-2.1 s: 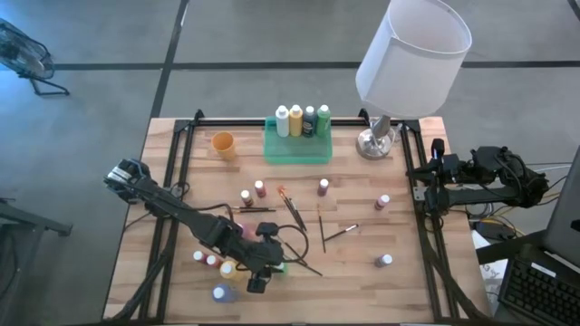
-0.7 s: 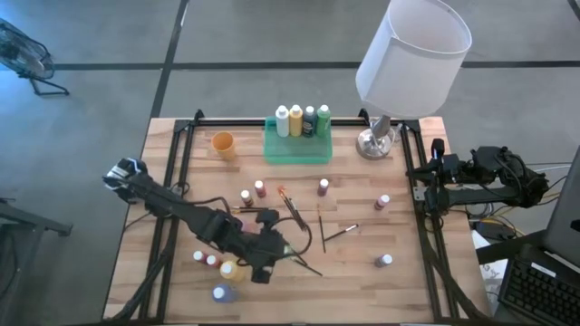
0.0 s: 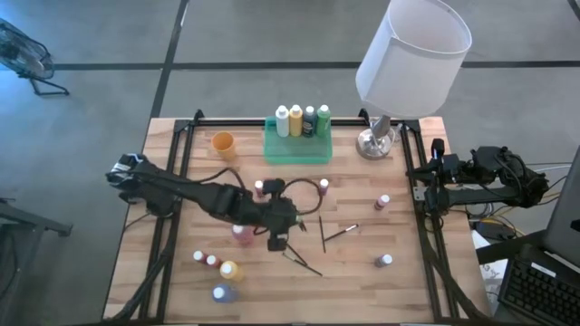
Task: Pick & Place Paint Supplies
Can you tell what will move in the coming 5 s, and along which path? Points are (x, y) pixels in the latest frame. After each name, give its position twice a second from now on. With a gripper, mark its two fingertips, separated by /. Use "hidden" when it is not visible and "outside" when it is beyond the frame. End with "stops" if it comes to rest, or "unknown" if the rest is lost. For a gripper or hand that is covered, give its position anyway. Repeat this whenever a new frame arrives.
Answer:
light green paint bottle: (293, 217) (292, 182) (292, 154) (290, 136) (292, 131) stops
robot's left gripper: (297, 207)/(298, 216) (295, 171)/(297, 180) (291, 140)/(295, 148) (285, 119)/(289, 125) (291, 115)/(294, 121) (294, 115)/(298, 120) (294, 115)/(298, 120) (294, 114)/(299, 119) (296, 117)/(300, 121) stops

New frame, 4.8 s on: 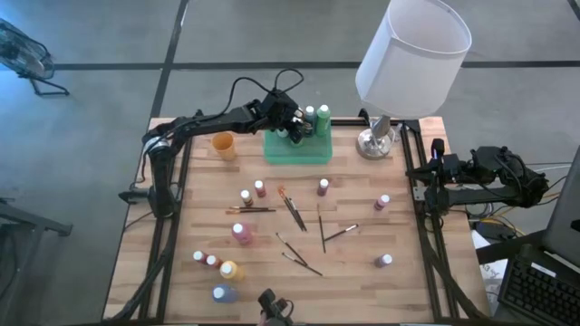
robot's left gripper: (294, 116)/(302, 124) (298, 110)/(306, 119) (309, 108)/(317, 118) (315, 110)/(322, 123) (297, 107)/(305, 122) (275, 122)/(283, 138) (254, 136)/(264, 153) (250, 164)/(259, 184) (248, 188)/(256, 207) (241, 211)/(248, 229) (232, 229)/(239, 248)

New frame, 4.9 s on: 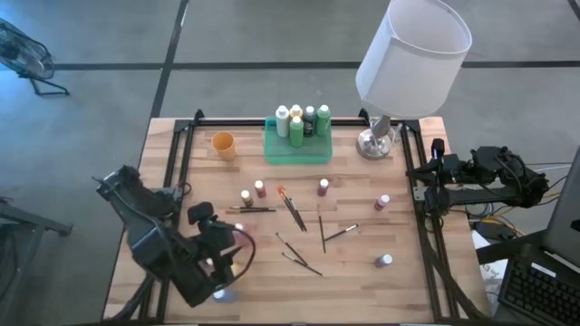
robot's left gripper: (233, 226)/(240, 246) (228, 229)/(237, 247) (225, 229)/(235, 244) (228, 229)/(237, 242) (230, 223)/(238, 234) (235, 221)/(243, 233) (236, 217)/(245, 229) stops

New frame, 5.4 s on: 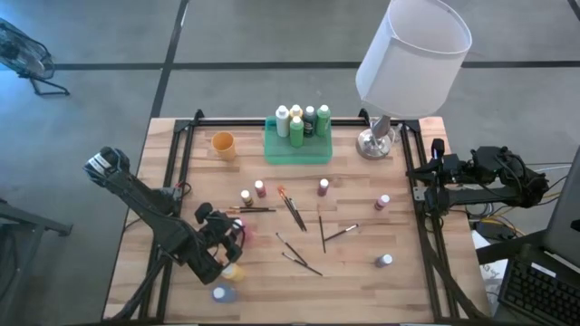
large pink paint bottle: (243, 231) (249, 235) (265, 224) (280, 211) (287, 187) (286, 160) (282, 140) (279, 135) (278, 130) stops
robot's left gripper: (240, 219)/(245, 226) (248, 224)/(253, 232) (262, 214)/(266, 222) (279, 198)/(283, 206) (286, 170)/(290, 178) (283, 138)/(288, 145) (278, 125)/(283, 131) (274, 120)/(280, 125) (274, 118)/(280, 122) stops

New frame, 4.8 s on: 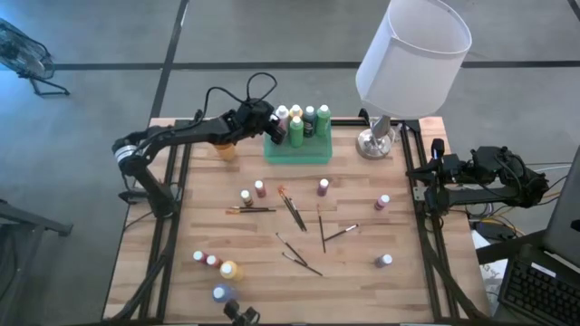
robot's left gripper: (272, 115)/(278, 119) (271, 114)/(276, 118) (270, 114)/(275, 118) (270, 114)/(275, 118) (267, 112)/(277, 118) (270, 103)/(279, 110) (275, 106)/(284, 114) (279, 132)/(285, 143) (276, 175)/(280, 189) (266, 229)/(265, 243) (239, 277)/(234, 291)

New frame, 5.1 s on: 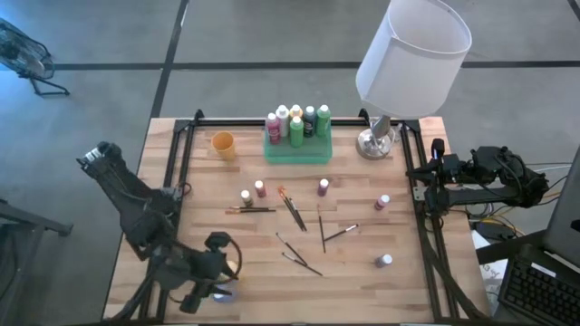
robot's left gripper: (237, 280)/(231, 295) (219, 292)/(214, 308) (211, 311)/outside (206, 318)/outside (211, 306)/(210, 321) (216, 299)/(216, 313) (214, 305)/(214, 319) (213, 293)/(214, 306) (218, 287)/(220, 300) (222, 282)/(224, 295) (227, 282)/(229, 295)

